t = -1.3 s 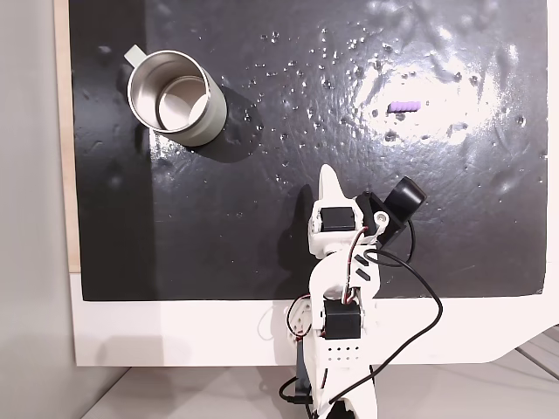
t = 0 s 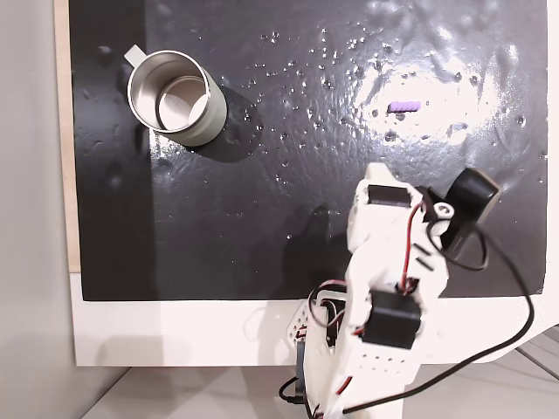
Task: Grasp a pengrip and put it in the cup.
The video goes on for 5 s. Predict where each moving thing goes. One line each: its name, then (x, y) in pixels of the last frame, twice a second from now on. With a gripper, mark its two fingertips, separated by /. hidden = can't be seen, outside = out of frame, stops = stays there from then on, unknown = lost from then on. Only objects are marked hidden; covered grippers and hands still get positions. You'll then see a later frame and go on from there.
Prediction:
purple pen grip: (404, 107) (404, 107) (404, 107) (404, 107) (404, 107) (404, 107) (404, 120) (423, 120) (438, 118) hidden hidden
gripper: (372, 171)/(372, 169) (424, 150)/(435, 106) (423, 136)/(423, 94) (431, 114)/(429, 77) (420, 119)/(417, 88) (412, 124)/(409, 96) (413, 120)/(413, 119) (438, 114)/(438, 112) (404, 103)/(404, 102) (257, 87)/(256, 85) (185, 87)/(185, 85)

